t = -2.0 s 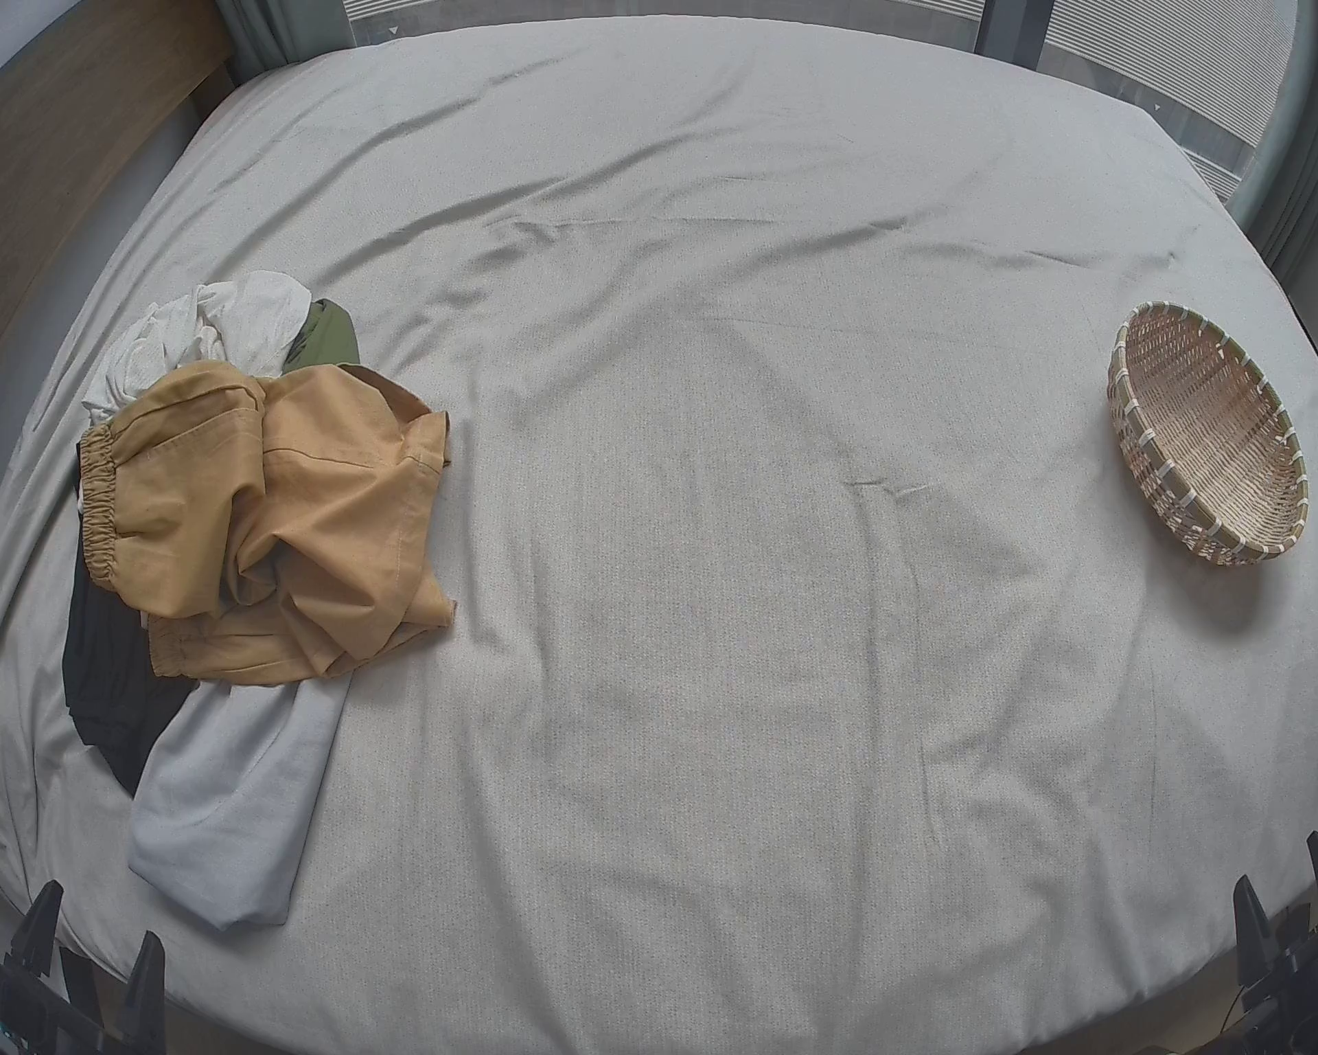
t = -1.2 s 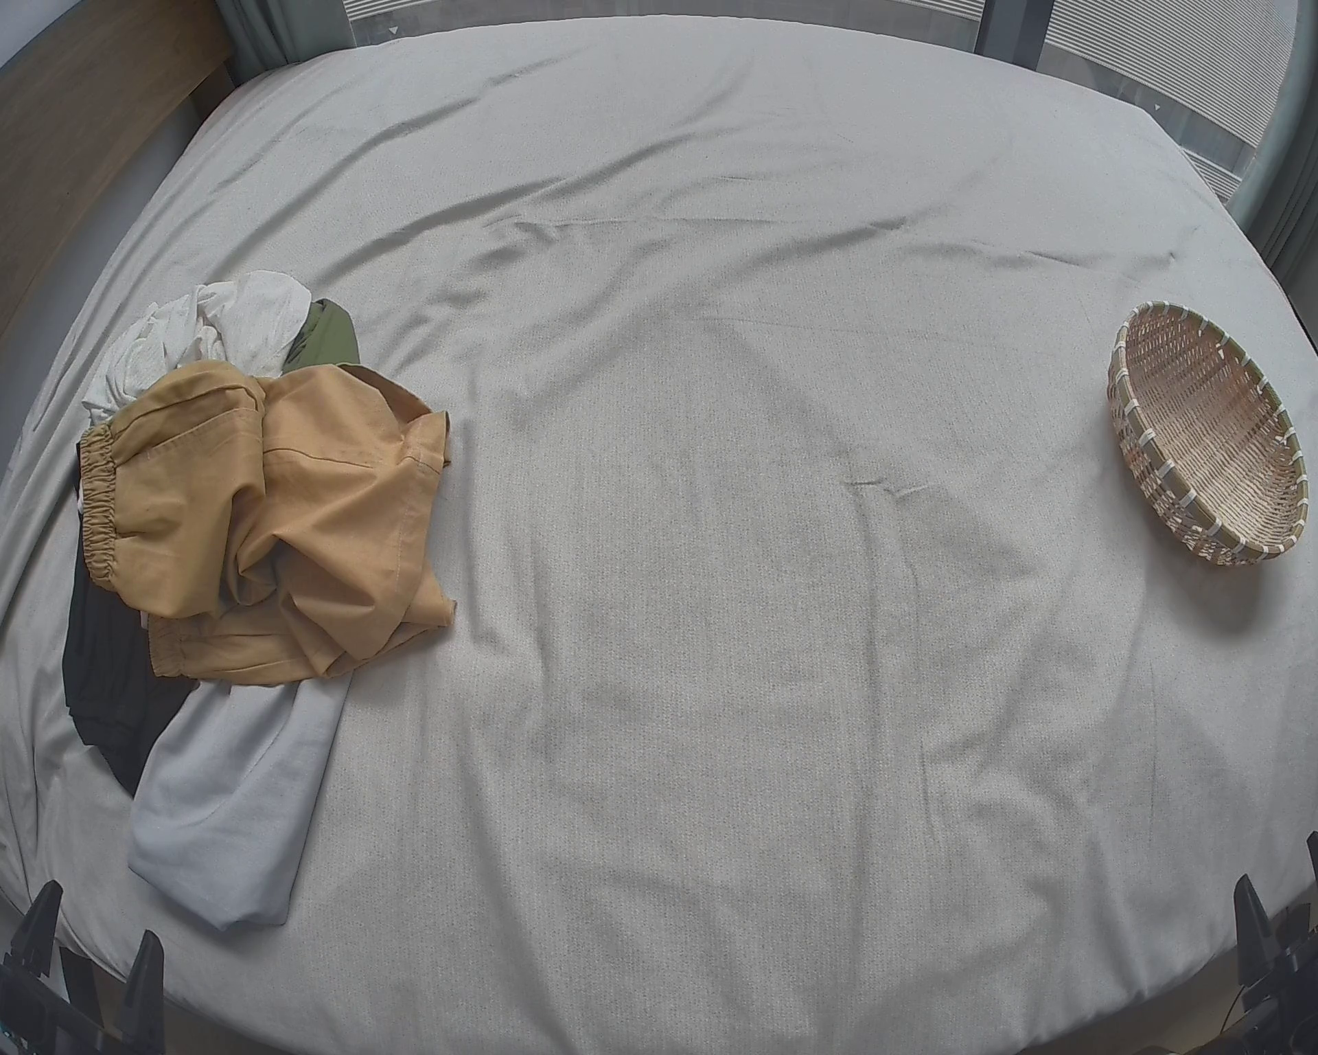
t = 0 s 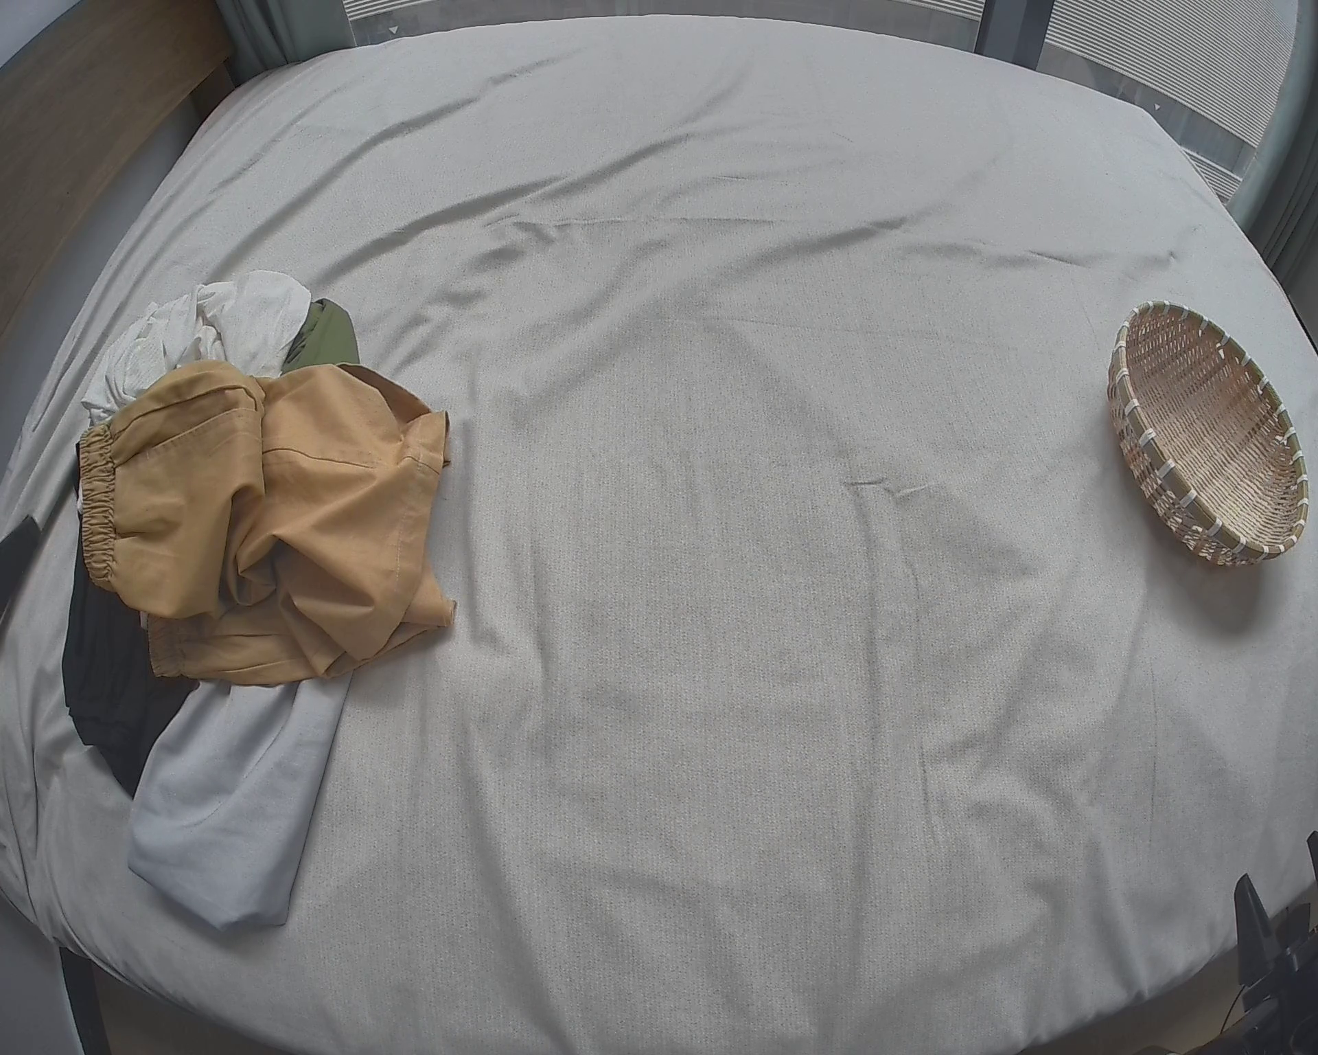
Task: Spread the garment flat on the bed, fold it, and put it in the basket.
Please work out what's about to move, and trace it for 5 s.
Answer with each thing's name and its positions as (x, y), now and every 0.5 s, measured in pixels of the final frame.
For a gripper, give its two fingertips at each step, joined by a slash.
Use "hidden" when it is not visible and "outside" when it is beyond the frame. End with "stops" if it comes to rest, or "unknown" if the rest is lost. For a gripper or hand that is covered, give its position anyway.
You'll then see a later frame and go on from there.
tan drawstring shorts: (268, 523) (268, 523) (268, 523) (268, 523) (268, 521) (269, 521) (276, 520) (285, 514) (315, 464) (426, 408) (583, 330)
robot's left gripper: outside/(33, 513) (13, 504)/(60, 459) (63, 473)/(99, 428) (118, 448)/(152, 403) (129, 406)/(159, 351) (131, 409)/(164, 383) (154, 429)/(156, 428) (189, 369)/(190, 367) (337, 193)/(338, 187) (540, 87)/(545, 79) outside

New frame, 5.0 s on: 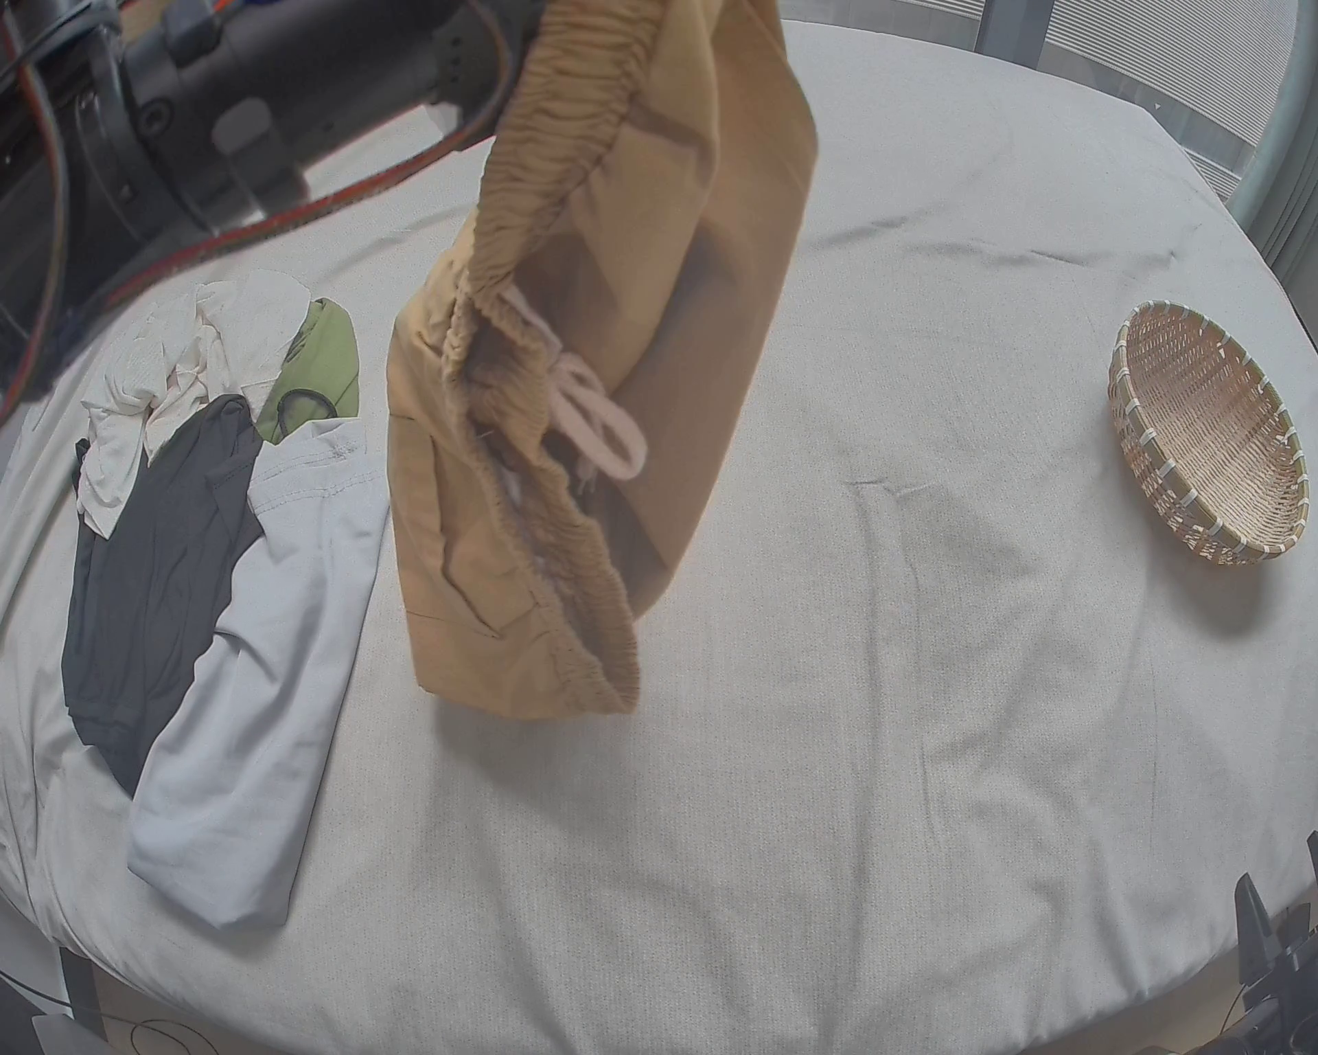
tan drawstring shorts: (583, 330) (614, 330) (645, 330) (645, 337) (638, 340) (629, 339) stops
robot's right gripper: (1251, 870)/(1317, 830) (1251, 870)/(1317, 831) (1251, 870)/(1317, 831) (1250, 871)/(1317, 830) (1315, 798)/outside (1257, 642)/(1277, 622) (1019, 554)/(1075, 555) (898, 592)/(969, 587) (787, 584)/(866, 574) (753, 561)/(831, 551) (800, 548)/(803, 548)

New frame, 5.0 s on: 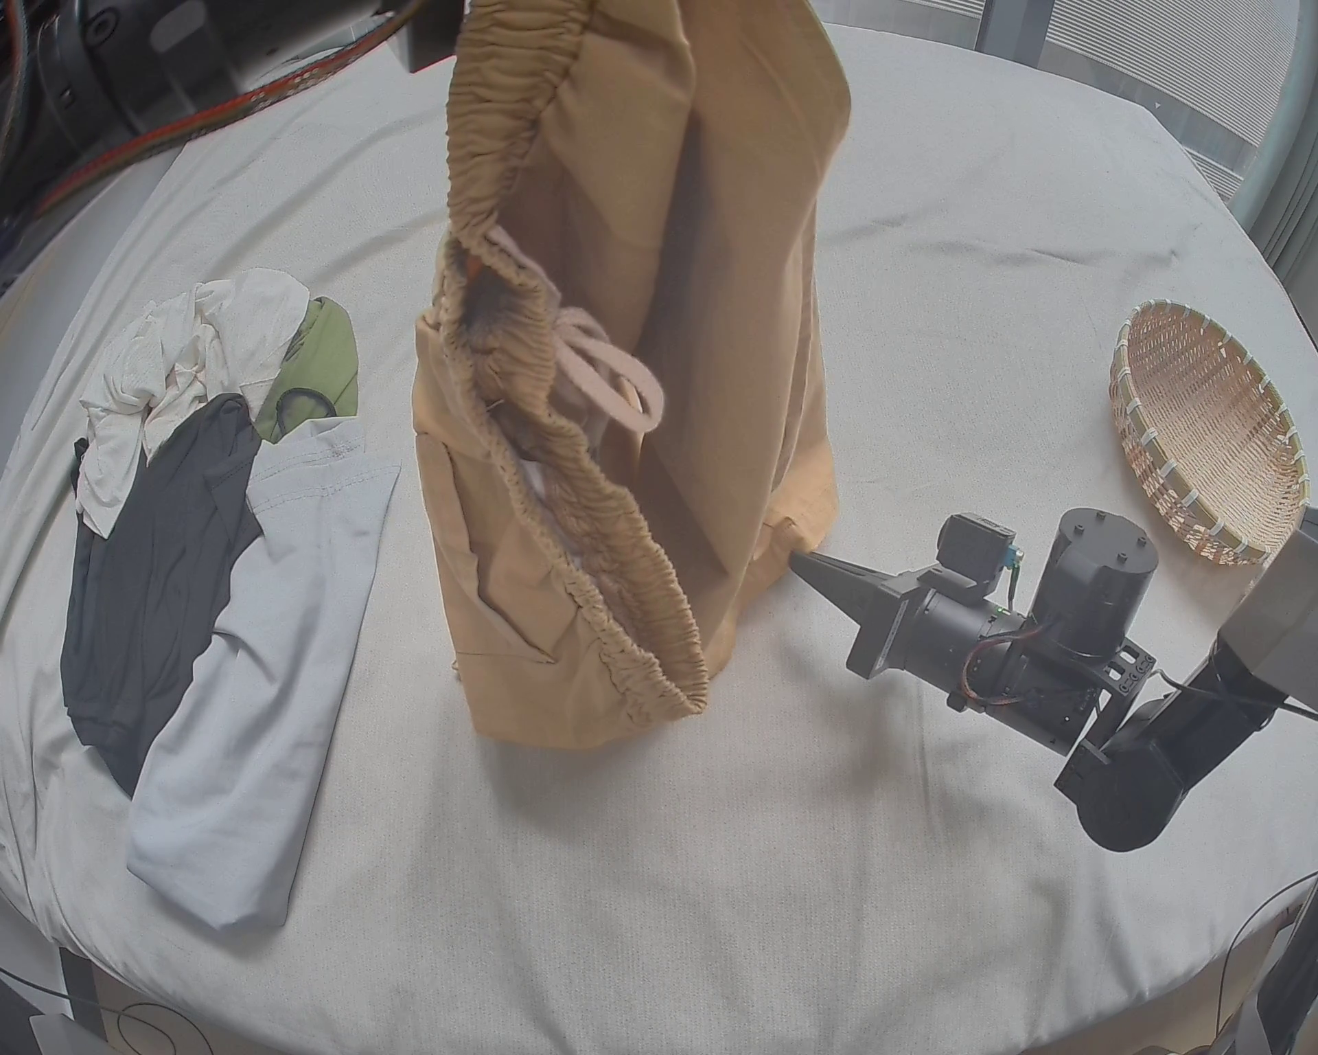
tan drawstring shorts: (626, 336) (643, 340) (665, 377) (679, 426) (652, 525) (635, 586) (631, 588) (629, 589) (632, 589) (625, 541) (617, 481)
robot's left gripper: outside outside outside (516, 185)/(521, 174) (402, 383)/(404, 376) (382, 451)/(384, 444) (380, 457)/(381, 450) (378, 459)/(380, 452) (381, 462)/(382, 456) (375, 469)/(376, 463) (352, 250)/(353, 243)
robot's right gripper: (800, 548)/(803, 548) (949, 537)/(951, 537) (1156, 433)/(1156, 434) (1221, 438)/(1220, 440) (1090, 546)/(1092, 547) (1019, 607)/(1037, 617) (971, 588)/(1006, 607) (947, 584)/(978, 604) (946, 581)/(960, 591) (975, 570)/(976, 571) (1092, 505)/(1091, 506)

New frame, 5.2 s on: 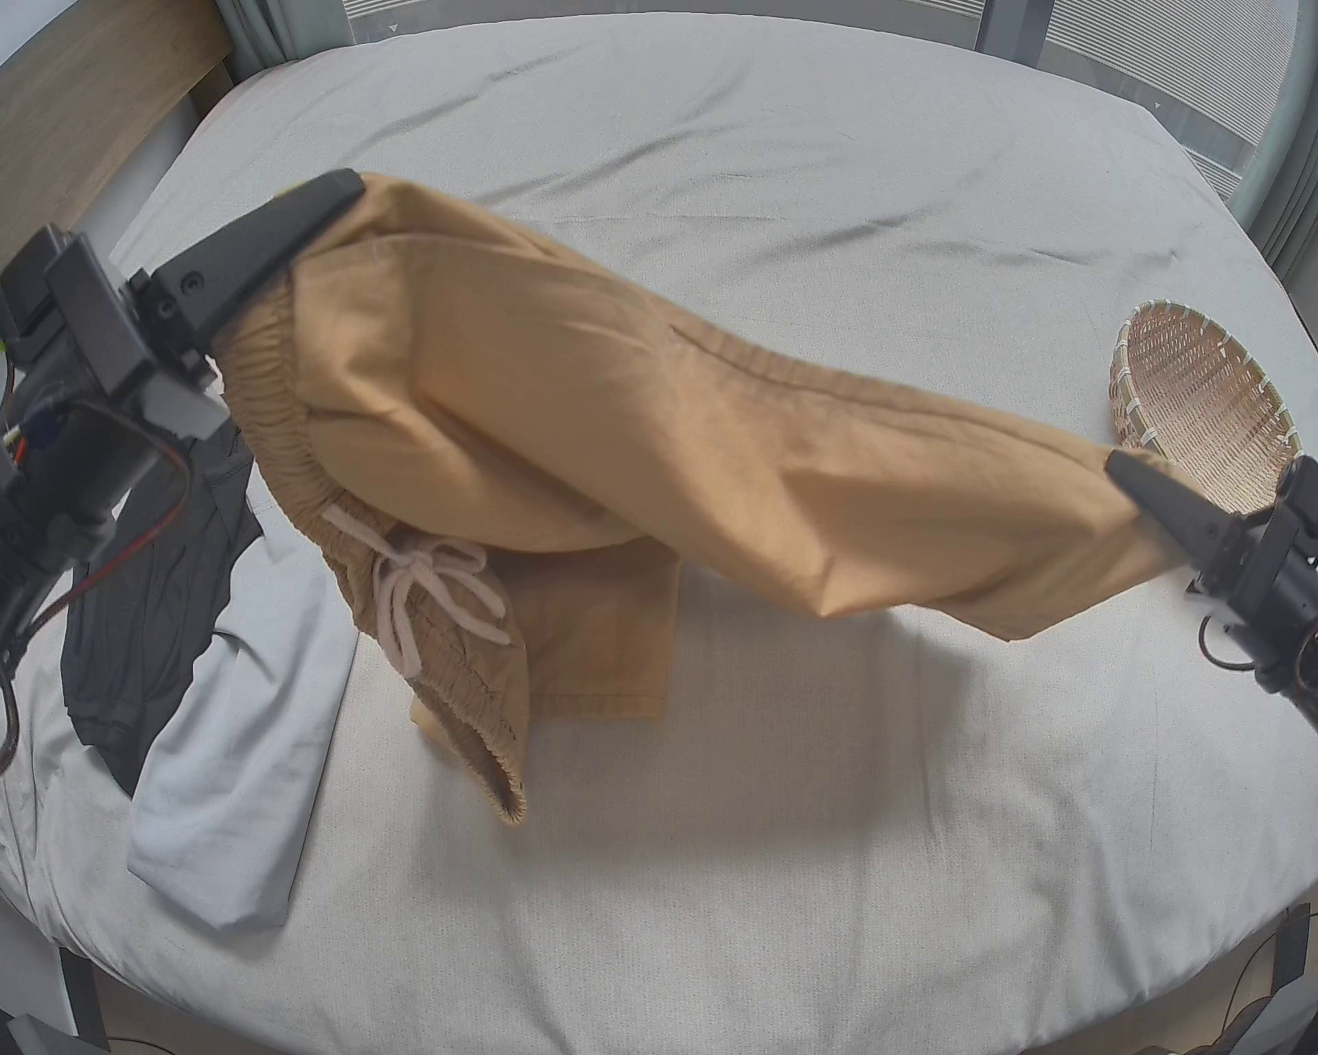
tan drawstring shorts: (614, 457) (638, 340) (690, 237) (721, 247) (687, 391) (669, 480) (674, 483) (680, 478) (680, 479) (668, 511) (657, 562)
robot's left gripper: (347, 160)/(347, 152) (294, 41)/(292, 32) outside outside (121, 253)/(116, 244) (217, 273)/(216, 266) (301, 226)/(303, 219) (367, 189)/(370, 183) (382, 191)/(385, 186) (379, 214)/(420, 145) (329, 319)/(383, 235)
robot's right gripper: (1133, 427)/(1132, 429) (1241, 195)/(1240, 200) outside outside (1316, 151)/(1315, 156) (1222, 271)/(1222, 275) (1143, 229)/(1144, 233) (1086, 219)/(1087, 223) (1042, 207)/(1044, 211) (1000, 187)/(1031, 233) (1004, 330)/(1045, 380)

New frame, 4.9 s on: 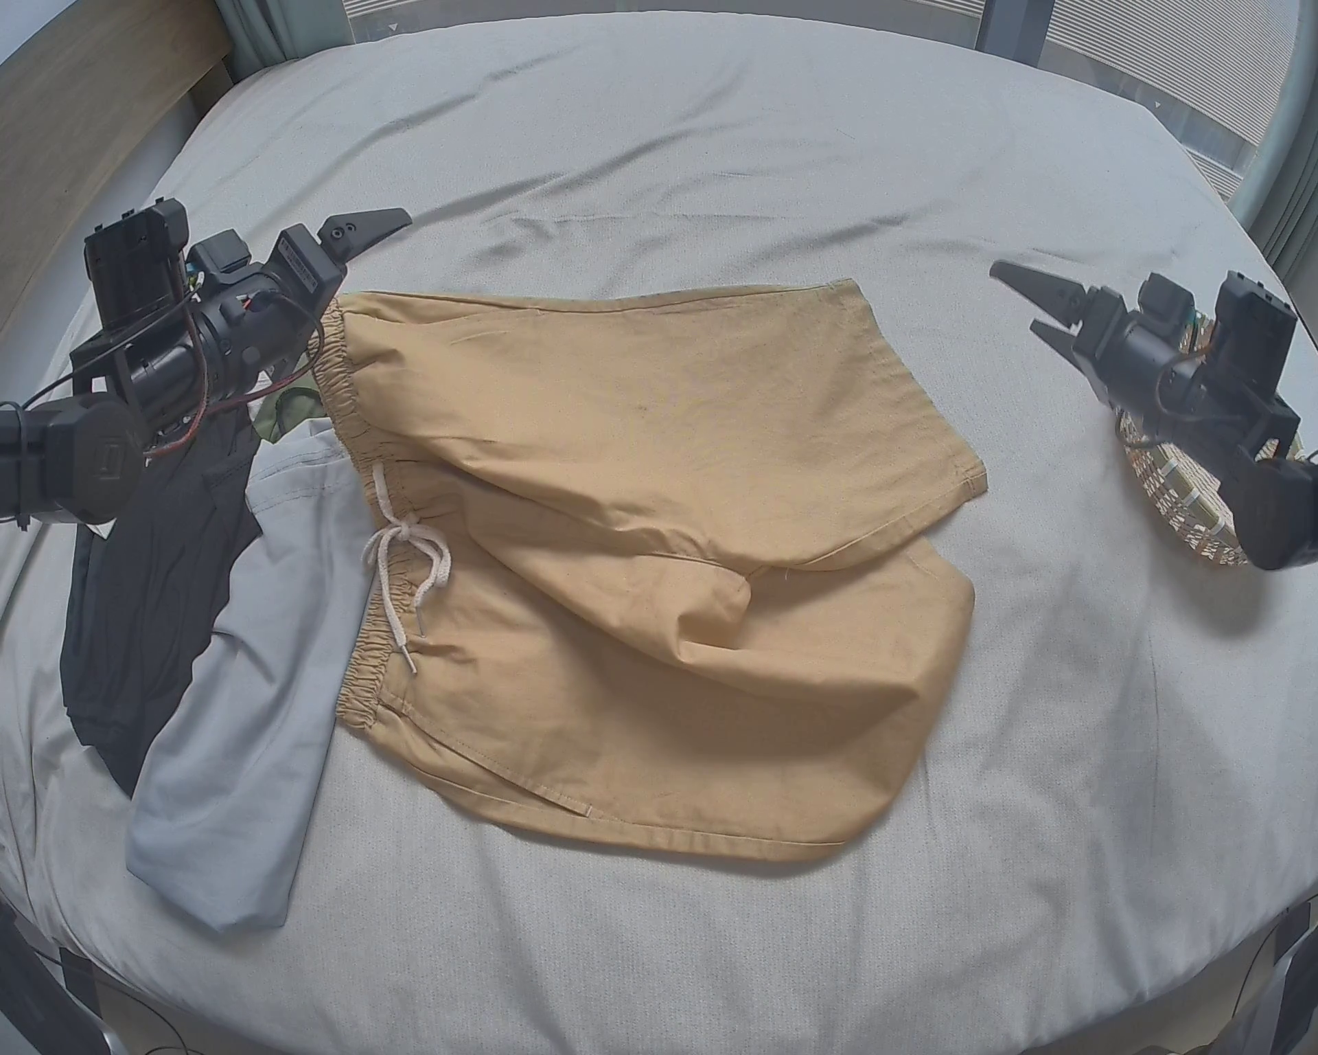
robot's left gripper: (342, 310)/(396, 227) (254, 351)/(306, 264) (241, 420)/(279, 329) (216, 447)/(240, 355) (216, 469)/(238, 381) (220, 488)/(241, 404) (223, 494)/(245, 411) (225, 485)/(248, 405) (232, 498)/(255, 422) stops
robot's right gripper: (1002, 282)/(1041, 336) (989, 466)/(1035, 499) (938, 535)/(990, 553) (890, 558)/(935, 566) (941, 598)/(944, 598) (986, 535)/(989, 534) (960, 443)/(963, 444) (904, 399)/(908, 400) (905, 378)/(966, 401) (948, 544)/(1003, 547) (902, 581)/(960, 573)

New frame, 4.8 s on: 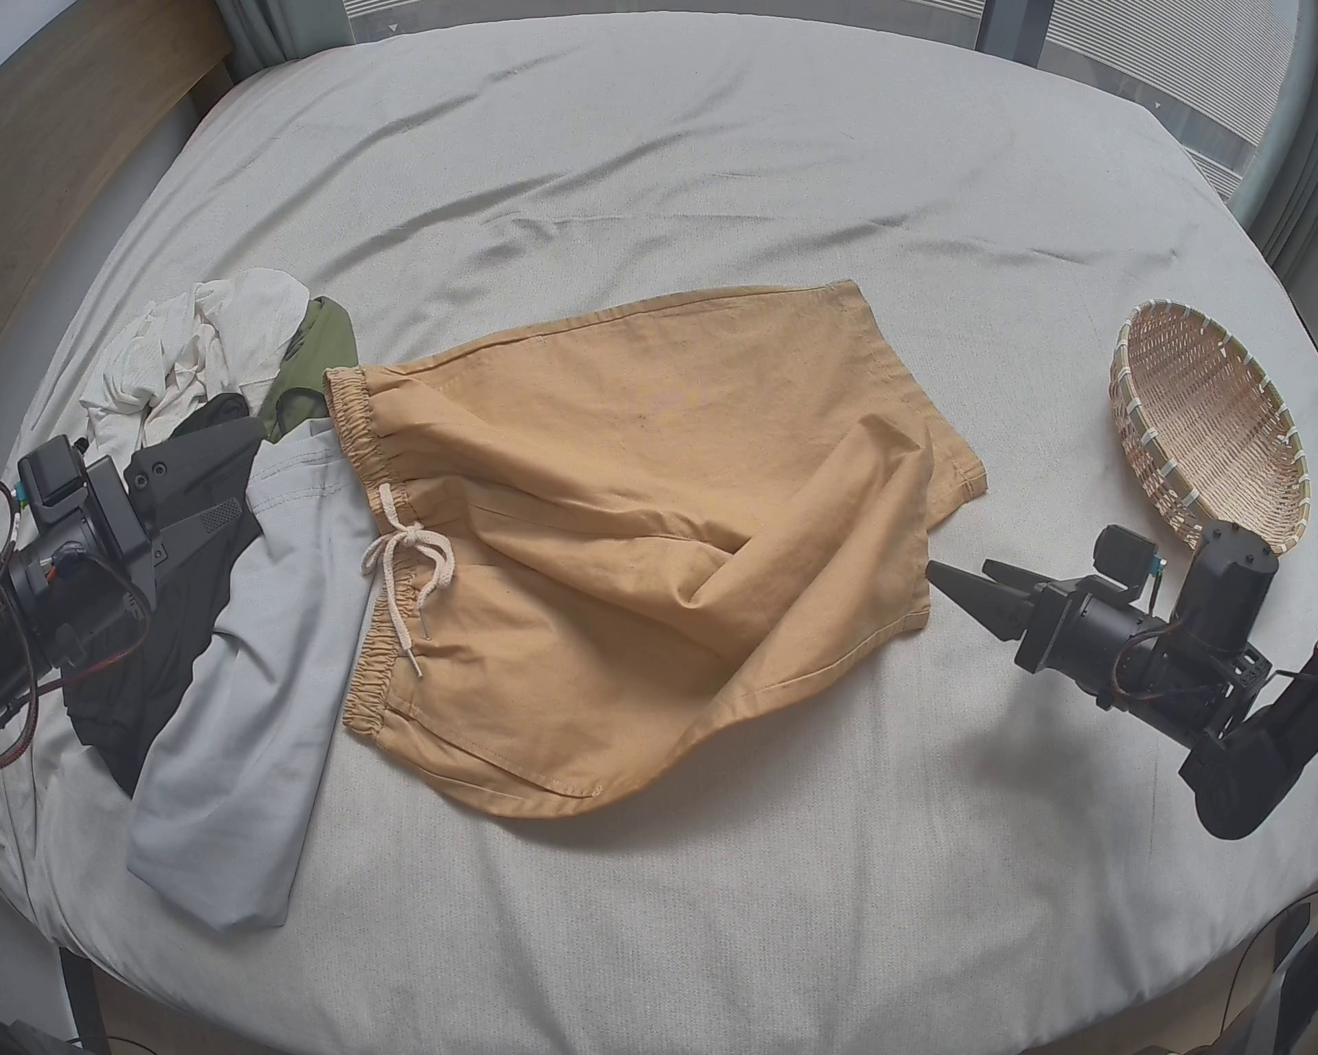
tan drawstring shorts: (640, 540) (640, 540) (638, 540) (661, 552) (677, 558) (690, 563) (690, 563) (692, 565) (694, 578) (692, 596) (690, 609)
robot's left gripper: (232, 503)/(254, 428) (231, 502)/(253, 428) (235, 518)/(257, 446) (277, 632)/(307, 577) (314, 725)/(360, 699) (338, 738)/(391, 717) (369, 712)/(429, 688) (409, 723)/(419, 719) (400, 766)/(404, 765) (376, 778)/(380, 777) (373, 826)/(378, 825)
robot's right gripper: (931, 561)/(987, 559) (875, 608)/(935, 596) (905, 613)/(908, 612) (1008, 660)/(1011, 658) (1063, 690)/(1066, 688) (1064, 693)/(1067, 691) (1064, 691)/(1068, 689) (1066, 693)/(1069, 692) (1070, 740)/(1073, 739) (1079, 802)/(1082, 800) (1086, 812)/(1090, 811)

